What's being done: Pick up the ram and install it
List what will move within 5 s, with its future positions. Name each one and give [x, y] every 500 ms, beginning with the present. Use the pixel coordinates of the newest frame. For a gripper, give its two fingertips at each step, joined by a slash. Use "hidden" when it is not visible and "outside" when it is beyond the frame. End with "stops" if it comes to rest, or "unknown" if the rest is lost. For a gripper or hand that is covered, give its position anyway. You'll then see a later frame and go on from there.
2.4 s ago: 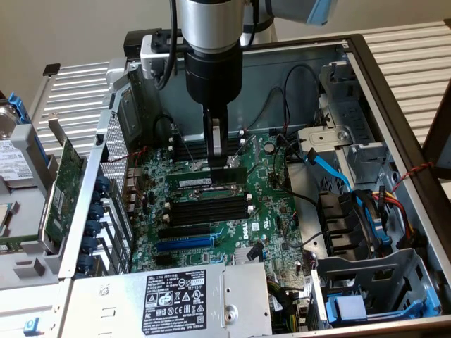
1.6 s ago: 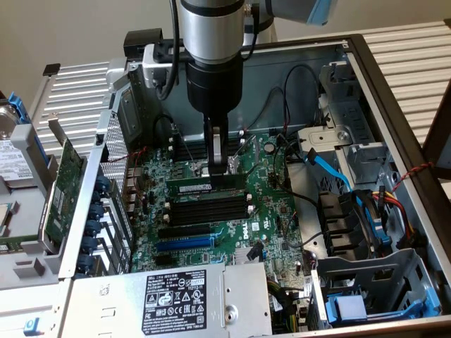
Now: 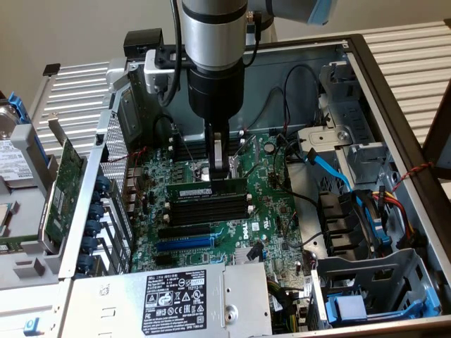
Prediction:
green RAM stick: [207, 189] [207, 190] [207, 191] [207, 192] [208, 193] [208, 195] [208, 196] [208, 198] stops
black robot gripper: [218, 193]/[218, 190] [218, 194]/[218, 191] [218, 195]/[218, 192] [218, 195]/[218, 192] [219, 197]/[219, 194] [219, 198]/[219, 196] [219, 200]/[219, 197] [219, 201]/[219, 198] stops

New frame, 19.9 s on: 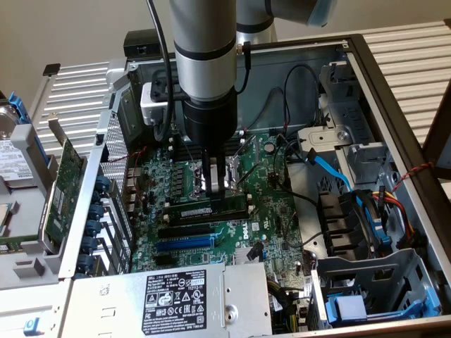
black robot gripper: [217, 212]/[217, 209] [217, 212]/[217, 210] [217, 213]/[217, 209] [217, 214]/[217, 208] [217, 215]/[216, 206] [216, 212]/[216, 203] [216, 209]/[215, 201] [215, 206]/[214, 198] [214, 205]/[214, 198] stops

